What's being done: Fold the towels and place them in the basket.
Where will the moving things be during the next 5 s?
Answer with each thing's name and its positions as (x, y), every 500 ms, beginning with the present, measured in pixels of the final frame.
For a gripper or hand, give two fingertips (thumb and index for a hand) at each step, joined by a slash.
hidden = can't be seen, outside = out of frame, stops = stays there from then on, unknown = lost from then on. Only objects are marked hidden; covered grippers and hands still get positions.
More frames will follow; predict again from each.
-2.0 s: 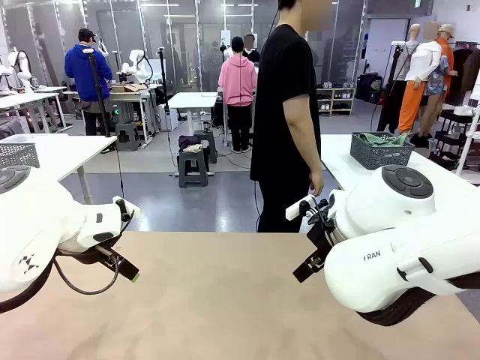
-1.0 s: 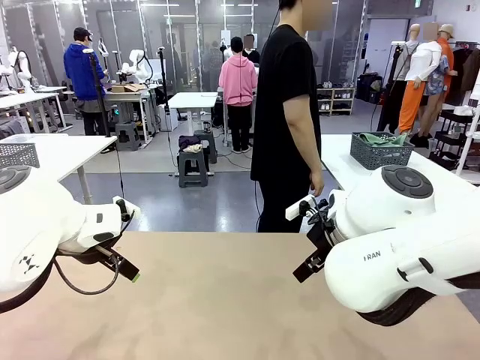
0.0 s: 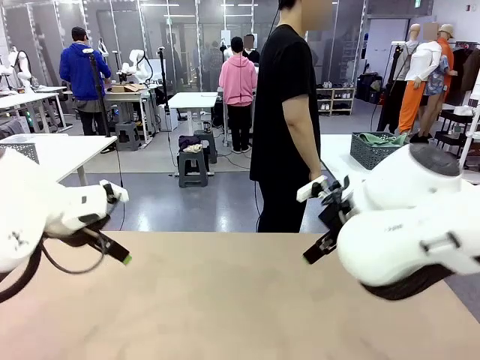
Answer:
dark gray plastic basket: (381, 151) (381, 151) (381, 151) (381, 151) (381, 151) (381, 151) (375, 149) (359, 145) (350, 140) (357, 121) (368, 104)
green towel: (383, 141) (383, 141) (383, 141) (383, 141) (383, 141) (383, 141) (377, 140) (363, 137) (355, 132) (357, 111) (354, 102)
hand on the left: (319, 191)/(311, 197) (317, 192)/(308, 197) (316, 193)/(307, 199) (314, 197)/(305, 203) (315, 198)/(305, 205) (342, 177)/(335, 185) (370, 148)/(369, 159) (364, 139)/(362, 150) (359, 134)/(357, 144) (363, 114)/(363, 123) (370, 98)/(374, 105)
robot's left gripper: (127, 263)/(104, 248) (91, 197)/(72, 185) (45, 153)/(34, 141) (30, 150)/(21, 138) (31, 148)/(20, 136) (26, 148)/(17, 137) outside outside outside outside outside
robot's right gripper: (332, 244)/(306, 262) (383, 191)/(362, 209) (433, 141)/(416, 157) (431, 139)/(416, 154) (435, 138)/(419, 153) (434, 140)/(419, 156) (451, 138)/(442, 155) outside outside outside outside

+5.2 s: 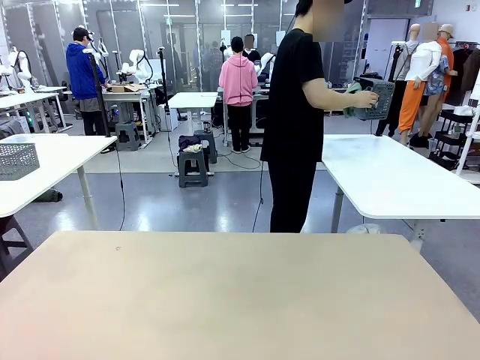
dark gray plastic basket: (372, 98) (375, 90) (376, 85) (371, 120) (370, 160) (405, 176) (427, 180) (444, 182) stops
white towel: hidden hidden (348, 135) (348, 135) (348, 135) (348, 135) (348, 135) (348, 135) (348, 135) (348, 135) (353, 125)
green towel: (352, 100) (340, 136) (336, 136) stops
blue-gray towel: hidden (359, 131) (358, 140) stops
hand on the left: (373, 93)/(378, 98) (375, 84)/(383, 87) (375, 81)/(384, 82) (376, 113)/(385, 119) (378, 151)/(387, 162) (354, 179)/(353, 189) (334, 187)/(329, 196) (317, 189)/(311, 197) (326, 185)/(317, 193) (327, 185)/(317, 193) (314, 191)/(306, 198)
hand on the right: outside (351, 85)/(357, 77) (352, 82)/(356, 73) outside outside (379, 154)/(386, 151) (368, 156)/(376, 153) (345, 155)/(355, 153) (342, 138)/(350, 135) (339, 126)/(346, 123) (350, 109)/(355, 105)

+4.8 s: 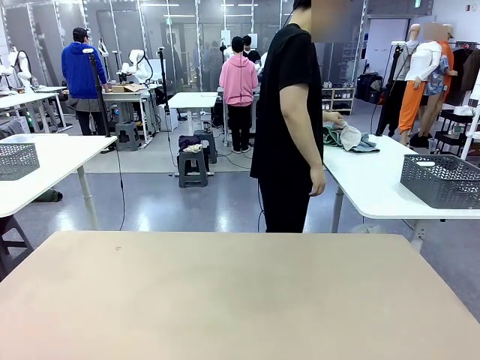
white towel: (349, 135) (360, 110) (344, 144) (286, 183) (261, 191) (239, 203) (217, 200) (220, 318) (214, 306) (213, 303) (213, 302)
hand on the left: (321, 188)/(311, 196) (303, 195)/(297, 202) (299, 166)/(299, 175) (289, 138)/(291, 148) (240, 169)/(239, 179) (196, 175)/(196, 184) (143, 114)/(137, 125) (167, 260)/(168, 274) (169, 248)/(169, 259) (176, 237)/(174, 248) (241, 217)/(241, 227)
hand on the right: (338, 123)/(343, 121) (367, 87)/(373, 80) (349, 92)/(355, 85) (290, 131)/(289, 128) (283, 145)/(282, 150) (283, 177)/(283, 182) (286, 109)/(288, 118) (275, 263)/(279, 272) (272, 256)/(278, 264) (282, 241)/(288, 253) (319, 208)/(328, 218)

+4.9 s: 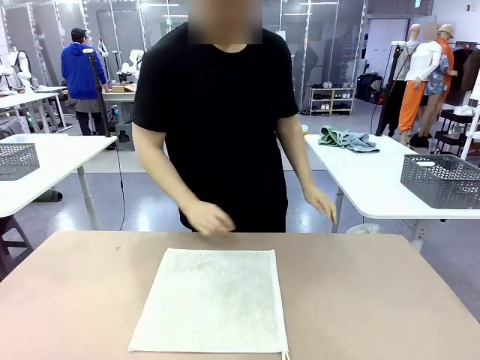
green towel: (333, 137) (333, 137) (333, 137) (333, 137) (333, 137) (334, 126) (336, 112) (337, 103) hidden (347, 133) (349, 136)
hand on the left: (229, 223)/(229, 232) (289, 196)/(288, 205) (306, 195)/(298, 203) (316, 209)/(305, 216) (332, 211)/(321, 216) (335, 188)/(326, 195) (334, 162)/(327, 171) (336, 137)/(333, 147) (341, 117)/(343, 124) (349, 113)/(350, 123) (359, 115)/(357, 125)
hand on the right: (322, 211)/(333, 222) (307, 193)/(310, 201) (311, 170)/(317, 171) outside outside outside outside (333, 91)/(340, 86) (335, 106)/(343, 103) (344, 110)/(351, 107) (344, 114)/(351, 112)
robot's left gripper: outside outside outside (4, 178)/(12, 158) (48, 264)/(65, 237) (38, 302)/(60, 268) (39, 301)/(61, 268) (49, 305)/(72, 270) (93, 333)/(116, 296) (108, 342)/(129, 303) (115, 337)/(134, 297)
robot's right gripper: outside outside outside (434, 139)/(435, 166) (359, 235)/(369, 272) (347, 274)/(359, 316) (347, 272)/(359, 314) (341, 275)/(353, 317) (311, 300)/(317, 346) (299, 313)/(299, 358) (297, 313)/(296, 358)

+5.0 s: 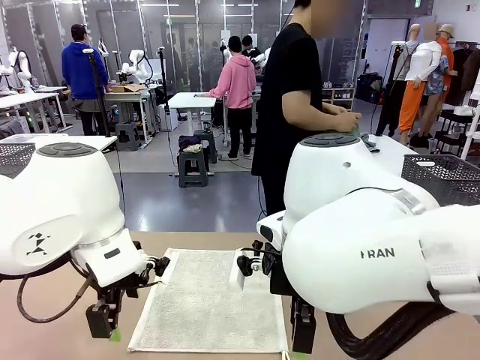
green towel: (349, 136) (349, 133) (352, 134) (390, 117) (376, 152) (367, 166) (360, 166) stops
hand on the left: (359, 115)/(357, 125) (356, 128)/(355, 137) (367, 136)/(365, 146) (401, 92)/(404, 98) (372, 142)/(371, 151) (356, 163)/(352, 172) (347, 163)/(344, 172) (360, 163)/(358, 170) (377, 163)/(379, 168) (389, 164)/(392, 169) (387, 168)/(389, 173)
hand on the right: (344, 114)/(351, 112) (346, 111)/(353, 109) (348, 117)/(355, 114) (371, 88)/(377, 81) outside outside outside outside outside outside outside
robot's left gripper: (115, 337)/(134, 297) (115, 337)/(133, 296) (113, 334)/(128, 293) (109, 330)/(123, 292) (110, 332)/(124, 294) (116, 332)/(131, 294) (130, 340)/(142, 303) (130, 354)/(144, 317) outside/(141, 324) outside/(142, 329) outside/(145, 333)
robot's right gripper: (297, 313)/(296, 358) (296, 312)/(295, 358) (290, 314)/(289, 358) (284, 321)/outside (282, 322)/outside (282, 322)/outside (284, 322)/outside (282, 329)/outside (282, 339)/outside (282, 341)/outside (281, 342)/outside

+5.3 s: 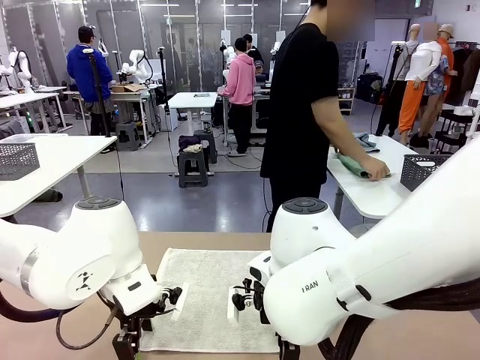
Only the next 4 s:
white towel: (213, 302) (213, 302) (214, 302) (215, 302) (215, 301) (215, 300) (215, 295) (215, 289) (215, 282)
green towel: (361, 165) (362, 162) (360, 155) (358, 151) (359, 161) (358, 163) (358, 163) hidden hidden
hand on the left: (385, 171)/(387, 176) (359, 160)/(357, 169) (347, 156)/(344, 166) (346, 157)/(342, 167) (345, 162)/(340, 171) (351, 164)/(346, 173) (358, 162)/(354, 171) (353, 157)/(350, 166) (348, 153)/(345, 162)
hand on the right: (335, 151)/(340, 153) (340, 146)/(346, 147) (344, 138)/(353, 137) (350, 135)/(362, 133) (357, 156)/(371, 155) (355, 158)/(366, 159) (351, 150)/(359, 152) outside outside
robot's left gripper: outside/(148, 331) (139, 356)/(148, 332) (140, 343)/(142, 338) (140, 341)/(141, 339) (141, 340)/(142, 338) (141, 339)/(142, 337) (148, 312)/(149, 310) (158, 276)/(159, 274) (159, 258)/(159, 256)
robot's right gripper: (280, 341)/outside (282, 342)/outside (284, 353)/(284, 358) (284, 354)/(285, 357) (286, 349)/(286, 353) (286, 349)/(286, 353) (277, 318)/(277, 321) (273, 292)/(274, 294) (274, 271)/(275, 273)

